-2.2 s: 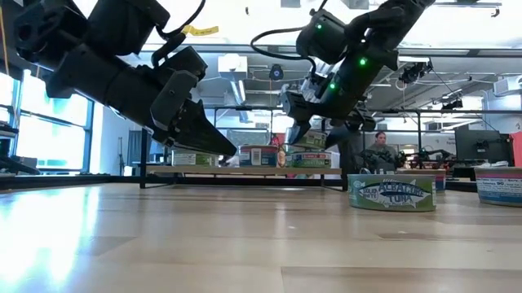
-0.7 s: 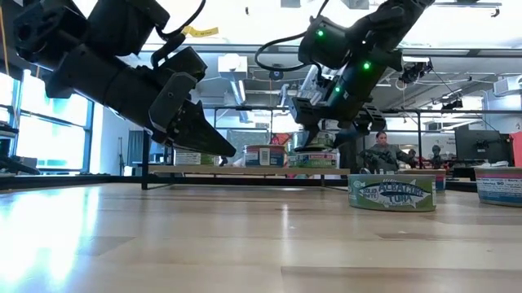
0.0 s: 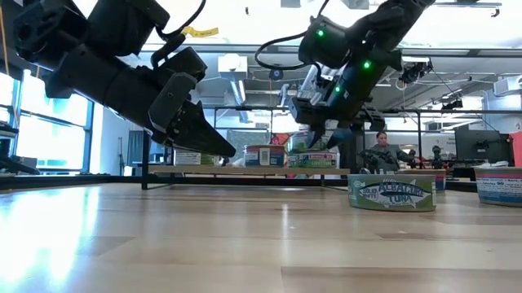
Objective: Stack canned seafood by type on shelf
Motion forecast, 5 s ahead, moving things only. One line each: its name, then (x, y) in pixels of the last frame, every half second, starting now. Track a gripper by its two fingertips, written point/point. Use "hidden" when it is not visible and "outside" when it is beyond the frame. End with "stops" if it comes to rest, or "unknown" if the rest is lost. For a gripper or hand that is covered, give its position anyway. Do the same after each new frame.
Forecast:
robot's left gripper: (233, 154)/(233, 154) (233, 155)/(233, 155) (233, 155)/(233, 155) (233, 155)/(233, 155) (233, 155)/(233, 155) (232, 156)/(232, 156) (230, 158)/(230, 158) (231, 155)/(231, 155) (231, 155)/(231, 155) (228, 141)/(228, 141) (201, 117)/(201, 117)
robot's right gripper: (309, 146)/(326, 148) (300, 136)/(315, 138) (298, 126)/(309, 126) (315, 137)/(321, 137) (317, 136)/(323, 136) (310, 124)/(316, 125) (353, 128)/(354, 127) (351, 157)/(354, 155) (331, 156)/(332, 156) (319, 161)/(319, 161) (322, 141)/(322, 141)

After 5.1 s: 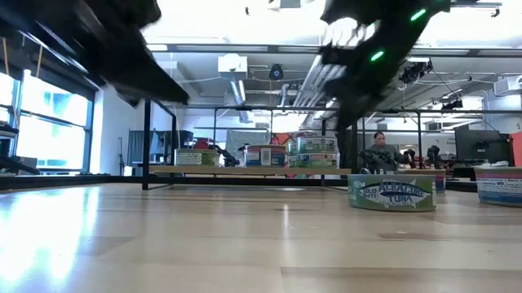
green albacore tuna can: (392, 192) (392, 192) (392, 192) (348, 192) (271, 189) (230, 188) (214, 188) (207, 189) (212, 188) (227, 168) (223, 131)
robot's left gripper: (189, 101)/(189, 101) (174, 77)/(174, 77) (201, 135)/(201, 135) (214, 139)/(214, 139) (189, 149)/(189, 149) (132, 156)/(132, 156) (149, 155)/(149, 155) (179, 193)/(179, 193) (183, 190)/(183, 190) (140, 180)/(140, 180) (102, 128)/(102, 128)
robot's right gripper: (337, 132)/(337, 132) (470, 144)/(456, 142) (496, 219)/(447, 194) (380, 204)/(372, 201) (276, 201)/(287, 200) (245, 189)/(257, 186) (239, 182)/(245, 177) (216, 201)/(224, 192) (216, 198)/(226, 193) (239, 183)/(249, 179) (189, 105)/(203, 110)

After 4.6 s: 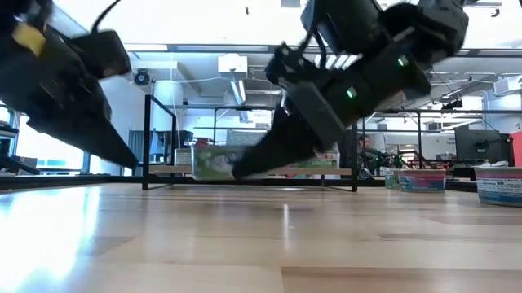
green albacore tuna can: (230, 163) (221, 123) (213, 97) (209, 128) (206, 147) stops
robot's left gripper: (137, 167)/(137, 167) (100, 123)/(100, 123) (108, 113)/(108, 113) (172, 13)/(172, 13) (195, 62)/(195, 62) (193, 66)/(193, 66) (193, 66)/(193, 66) (193, 66)/(193, 66) (188, 67)/(188, 67) (186, 26)/(186, 26) (226, 58)/(226, 58)
robot's right gripper: (237, 171)/(247, 170) (190, 99)/(205, 105) (193, 105)/(212, 109) (196, 146)/(213, 148) (202, 151)/(220, 152) (201, 151)/(221, 152) (204, 152)/(223, 153) (207, 148)/(225, 149) (232, 129)/(245, 127) (268, 95)/(274, 95) (404, 119)/(408, 113)

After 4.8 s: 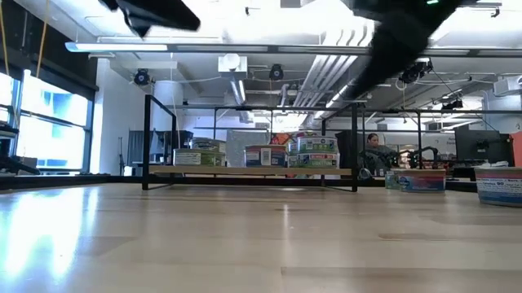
blue and pink salmon can: (422, 181) (422, 181) (428, 175) (441, 171) (452, 171) (450, 171) (450, 171) (449, 171) (449, 171) (450, 171) (333, 143)
robot's left gripper: (199, 26)/(199, 26) (256, 96)/(256, 96) (219, 97)/(219, 97) (173, 70)/(173, 70) (167, 130)/(167, 130) (159, 164)/(159, 164) (162, 162)/(162, 162) (167, 159)/(167, 159) (164, 154)/(164, 154) (166, 152)/(166, 152) (173, 136)/(173, 136)
robot's right gripper: (346, 97)/(350, 96) (417, 134)/(426, 124) (427, 171)/(429, 169) (420, 180)/(420, 180) (380, 148)/(380, 148) (364, 143)/(364, 143) (357, 143)/(357, 143) (406, 117)/(394, 114) (472, 132)/(424, 128) (471, 171)/(423, 163) (352, 129)/(343, 123)

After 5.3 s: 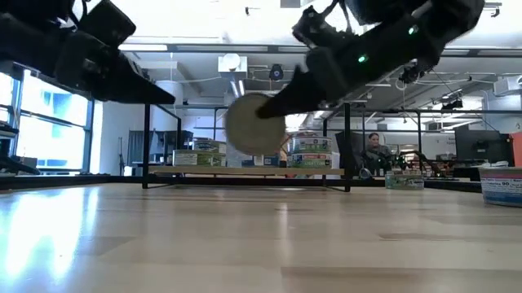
blue and pink salmon can: (255, 125) (237, 133) (234, 133) (220, 119) (202, 66) (198, 46) (202, 51) (221, 65) (243, 89) (257, 122) (262, 134)
robot's left gripper: (175, 101)/(175, 101) (199, 76)/(189, 72) (235, 119)/(230, 125) (223, 133)/(218, 138) (197, 55)/(186, 48) (196, 39)/(187, 33) (200, 50)/(193, 47) (201, 55)/(194, 52) (197, 114)/(192, 110) (193, 110)/(185, 104) (193, 110)/(185, 104)
robot's right gripper: (260, 113)/(264, 113) (242, 128)/(249, 126) (236, 122)/(243, 120) (239, 120)/(249, 116) (223, 74)/(235, 77) (213, 57)/(225, 55) (211, 45)/(228, 46) (206, 50)/(215, 51) (240, 81)/(246, 73) (259, 128)/(262, 116) (259, 136)/(261, 126)

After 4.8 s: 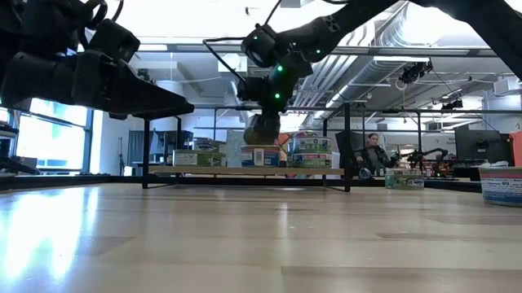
robot's left gripper: (194, 110)/(185, 104) (193, 110)/(185, 104) (193, 110)/(185, 104) (193, 110)/(185, 104) (193, 110)/(185, 104) (193, 110)/(185, 103) (193, 110)/(185, 103) (194, 109)/(186, 102) (197, 104)/(191, 96) (200, 98)/(193, 89) (198, 97)/(190, 89)
robot's right gripper: (259, 133)/(262, 123) (260, 139)/(262, 129) (257, 144)/(259, 133) (254, 121)/(256, 114) (305, 103)/(303, 105) (439, 134)/(438, 135) outside (456, 175)/(456, 175) (410, 129)/(410, 129) (400, 156)/(400, 156) (405, 166)/(405, 166)

